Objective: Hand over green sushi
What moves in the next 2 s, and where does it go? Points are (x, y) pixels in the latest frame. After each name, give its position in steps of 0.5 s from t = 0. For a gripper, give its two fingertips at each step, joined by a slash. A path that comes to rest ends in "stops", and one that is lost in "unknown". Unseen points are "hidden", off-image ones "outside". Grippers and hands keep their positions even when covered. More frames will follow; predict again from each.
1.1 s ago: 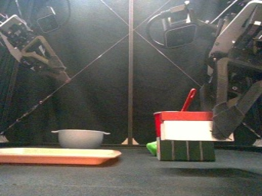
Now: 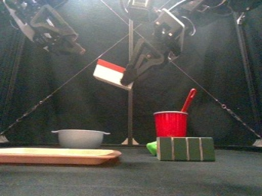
red and white sushi block: (115, 75) (117, 71) (120, 67) (121, 65) (122, 65)
left gripper: (85, 51)/(82, 54) (97, 57)/(96, 64) (110, 63)/(109, 74) (116, 65)/(115, 74) (117, 65)/(115, 69)
right gripper: (123, 83)/(124, 85) (125, 78)/(127, 81) (128, 74)/(129, 77) (129, 72)/(130, 76) (129, 72)/(131, 76)

